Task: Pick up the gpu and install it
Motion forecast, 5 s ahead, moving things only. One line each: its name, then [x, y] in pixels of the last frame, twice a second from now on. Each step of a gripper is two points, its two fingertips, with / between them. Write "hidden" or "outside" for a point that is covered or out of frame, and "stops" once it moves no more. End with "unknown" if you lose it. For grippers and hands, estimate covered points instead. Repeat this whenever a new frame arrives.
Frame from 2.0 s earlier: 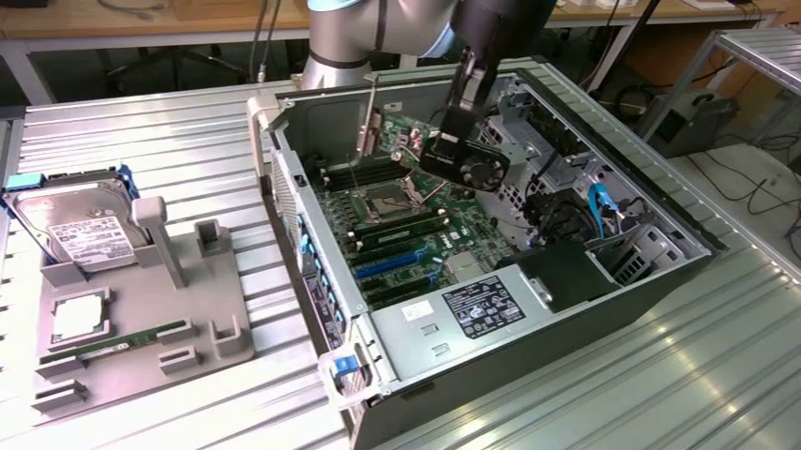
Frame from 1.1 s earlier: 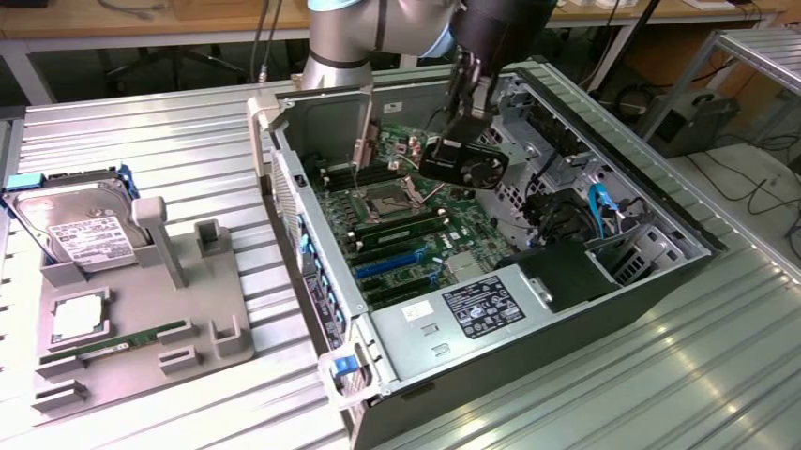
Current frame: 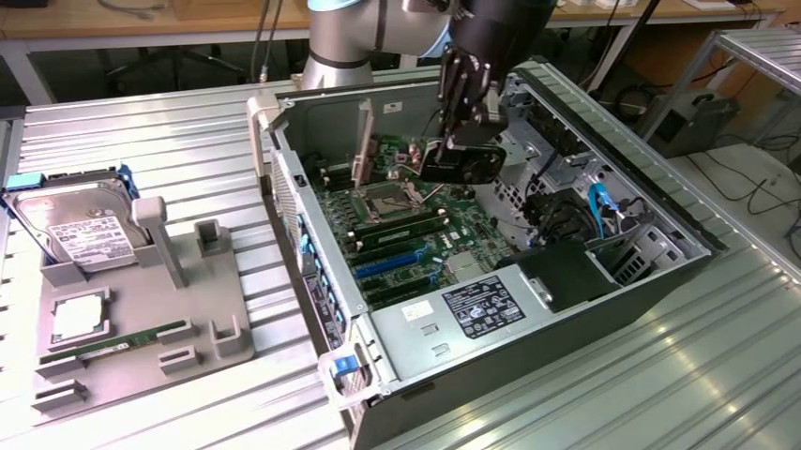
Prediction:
graphics card with black fan: [431, 155] [431, 160] [430, 166] [429, 172] [428, 175] [425, 180] [419, 187] [413, 195] [407, 204] [403, 210] [400, 215]
gripper: [443, 150]/[446, 161] [442, 153]/[447, 163] [441, 155]/[448, 165] [441, 157]/[449, 167] [440, 160]/[449, 169] [439, 164]/[447, 173] [434, 172]/[442, 181] [422, 181]/[429, 191] [416, 189]/[423, 199] [412, 196]/[419, 206] [410, 202]/[416, 212]

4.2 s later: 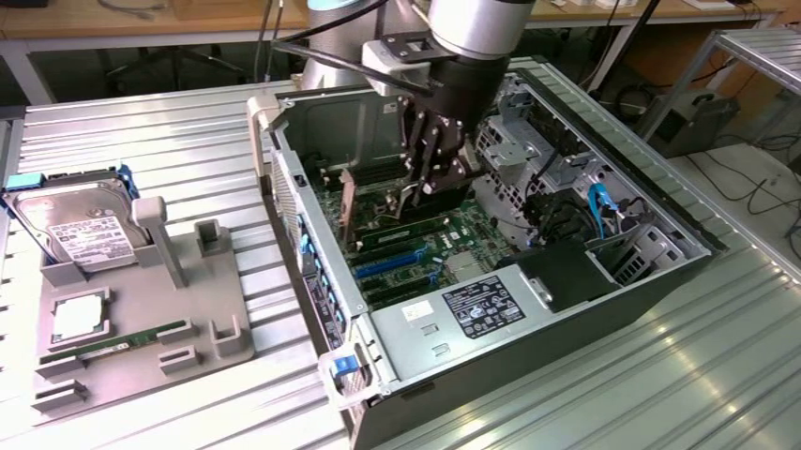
graphics card with black fan: [404, 207] [402, 212] [399, 217] [396, 222] [394, 227] [393, 229] [392, 231] [391, 233] stops
gripper: [414, 192]/[421, 202] [411, 198]/[418, 208] [409, 205]/[415, 215] [406, 211]/[412, 221] [402, 218]/[408, 228] [400, 222]/[406, 232] [400, 222]/[406, 232] [400, 222]/[406, 232] stops

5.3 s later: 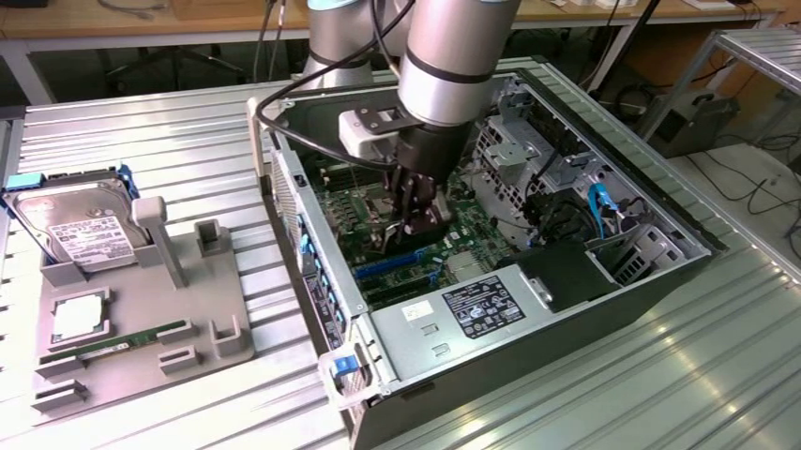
graphics card with black fan: [389, 240] [389, 243] [389, 245] stops
gripper: [399, 230]/[405, 240] [398, 232]/[404, 242] [397, 236]/[403, 246] [396, 237]/[402, 247] [395, 238]/[401, 248] [394, 241]/[399, 250] [393, 243]/[398, 253] [393, 244]/[398, 253] [391, 238]/[401, 256] [393, 229]/[403, 247] [393, 229]/[400, 240]

